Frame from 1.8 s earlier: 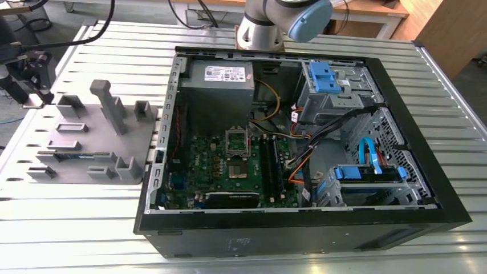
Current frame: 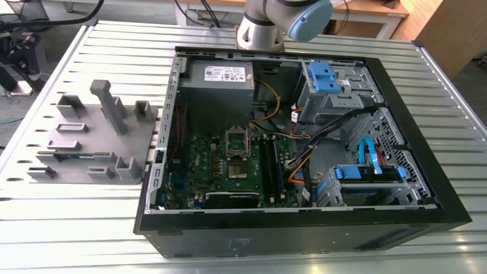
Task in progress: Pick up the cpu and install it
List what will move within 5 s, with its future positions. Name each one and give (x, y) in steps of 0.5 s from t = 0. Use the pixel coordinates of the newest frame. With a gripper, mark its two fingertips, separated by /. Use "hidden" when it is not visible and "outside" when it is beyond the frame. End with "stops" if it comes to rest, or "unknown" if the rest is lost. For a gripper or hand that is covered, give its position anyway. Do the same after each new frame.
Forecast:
square silver CPU chip: (21, 88) (20, 87) (20, 87) (22, 87) (25, 87) (28, 87) (31, 87) (35, 87) (38, 87) (41, 87) (44, 87)
gripper: (43, 95)/(20, 95) (41, 93)/(18, 93) (41, 93)/(18, 93) (43, 93)/(20, 93) (45, 93)/(22, 93) (48, 93)/(24, 93) (51, 93)/(28, 93) (54, 93)/(31, 93) (57, 93)/(34, 93) (60, 93)/(37, 93) (63, 93)/(40, 93)

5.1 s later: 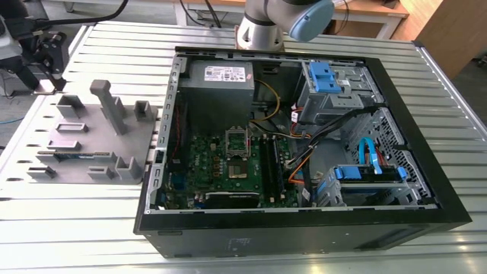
square silver CPU chip: (45, 87) (46, 86) (47, 85) (49, 84) (49, 83) (47, 80) (46, 79) (45, 78) (47, 78) (50, 78) (52, 78)
gripper: (64, 93)/(41, 93) (67, 93)/(44, 93) (70, 93)/(47, 93) (69, 92)/(46, 92) (67, 90)/(44, 89) (65, 87)/(42, 86) (63, 84)/(40, 84) (63, 84)/(40, 83) (64, 84)/(41, 83) (67, 84)/(43, 83) (71, 84)/(47, 83)

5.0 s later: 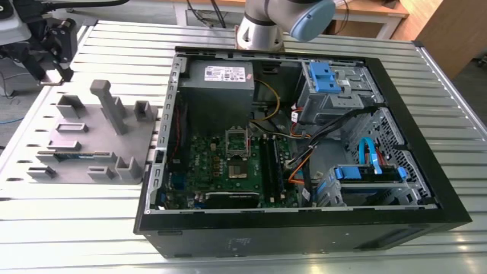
square silver CPU chip: (52, 78) (57, 78) (62, 78) (67, 78) (73, 78) (77, 79) (85, 79) (91, 79) (98, 79) (104, 79) (110, 80)
gripper: (71, 84)/(47, 83) (75, 84)/(51, 84) (79, 84)/(56, 84) (84, 84)/(60, 84) (89, 84)/(66, 84) (95, 84)/(71, 84) (101, 84)/(77, 84) (107, 84)/(84, 84) (113, 84)/(90, 84) (119, 84)/(96, 84) (125, 84)/(102, 84)

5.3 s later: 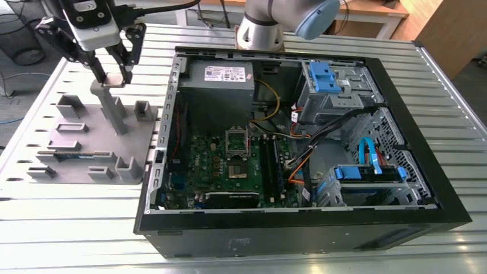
square silver CPU chip: (113, 80) (120, 80) (126, 80) (132, 81) (135, 81) (138, 81) (141, 81) (144, 81) (149, 81) (154, 81) (160, 81)
gripper: (128, 85)/(105, 84) (134, 85)/(111, 84) (142, 85)/(119, 84) (148, 85)/(125, 84) (153, 85)/(130, 85) (157, 85)/(135, 85) (159, 85)/(137, 85) (159, 84)/(137, 84) (160, 84)/(138, 84) (166, 84)/(143, 84) (172, 84)/(150, 84)

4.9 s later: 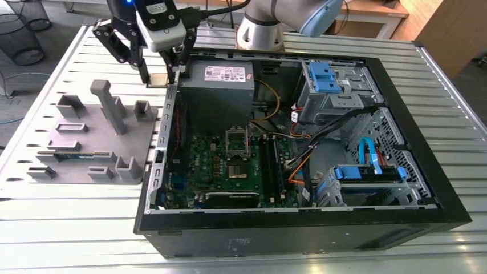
square silver CPU chip: (158, 81) (165, 81) (172, 81) (182, 81) (191, 82) (200, 82) (210, 82) (220, 83) (229, 83) (238, 84) (243, 84)
gripper: (171, 84)/(149, 84) (178, 84)/(156, 84) (185, 84)/(163, 84) (193, 84)/(171, 84) (202, 85)/(180, 84) (211, 85)/(189, 84) (220, 85)/(198, 85) (230, 85)/(208, 85) (239, 85)/(218, 85) (249, 85)/(228, 85) (256, 85)/(235, 85)

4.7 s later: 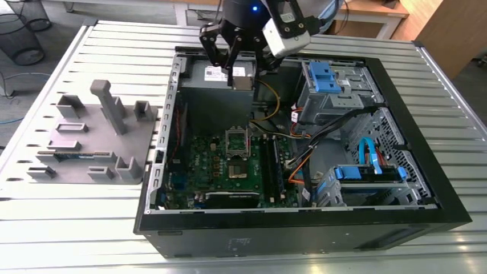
square silver CPU chip: (242, 84) (243, 84) (244, 85) (245, 85) (246, 86) (246, 89) (246, 90) (246, 90) (246, 93) (246, 96) (246, 99)
gripper: (252, 85)/(231, 85) (257, 85)/(235, 85) (257, 85)/(235, 85) (257, 86)/(236, 86) (257, 88)/(236, 88) (257, 90)/(236, 90) (258, 92)/(236, 92) (258, 92)/(236, 92) (257, 94)/(236, 93) (257, 97)/(236, 97) (257, 100)/(236, 100)

